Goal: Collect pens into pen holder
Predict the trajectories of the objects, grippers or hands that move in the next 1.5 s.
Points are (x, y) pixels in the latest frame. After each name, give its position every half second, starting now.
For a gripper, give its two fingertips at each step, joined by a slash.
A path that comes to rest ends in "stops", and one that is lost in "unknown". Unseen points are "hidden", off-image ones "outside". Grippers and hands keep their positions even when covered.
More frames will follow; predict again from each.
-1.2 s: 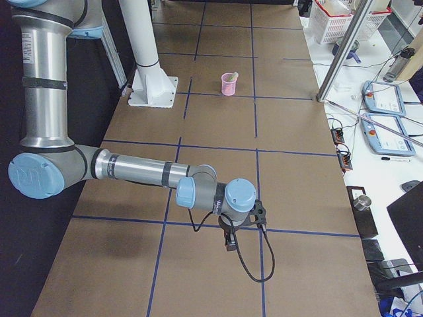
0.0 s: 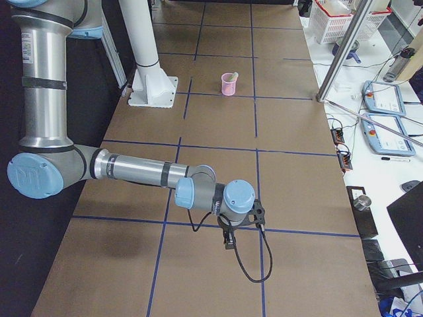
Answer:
robot's right gripper: (223, 217)/(226, 242) (225, 214)/(228, 238) (228, 202)/(230, 226) (222, 200)/(225, 224)

